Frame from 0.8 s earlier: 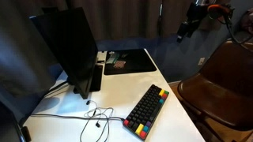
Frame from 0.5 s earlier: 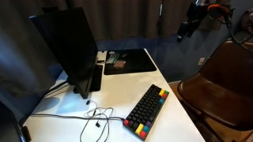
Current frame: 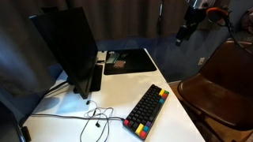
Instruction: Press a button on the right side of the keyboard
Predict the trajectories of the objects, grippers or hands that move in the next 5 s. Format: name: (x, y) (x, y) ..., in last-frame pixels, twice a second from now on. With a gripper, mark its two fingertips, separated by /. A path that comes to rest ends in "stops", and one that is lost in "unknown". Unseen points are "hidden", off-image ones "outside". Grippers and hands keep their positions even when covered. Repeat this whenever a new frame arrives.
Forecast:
gripper: (186, 40)/(178, 45) (172, 65)/(169, 74) (159, 79)/(158, 84) (152, 83)/(152, 83) (152, 84)/(152, 84) (151, 86)/(151, 86) (149, 88)/(149, 88) stops

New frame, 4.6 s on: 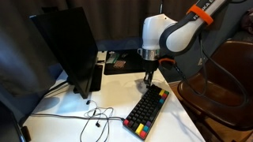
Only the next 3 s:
gripper: (148, 88)/(148, 88) (148, 87)/(148, 87) (147, 82)/(147, 84) (150, 75)/(148, 81) (159, 62)/(158, 70) (167, 51)/(172, 57) (174, 45)/(182, 51)

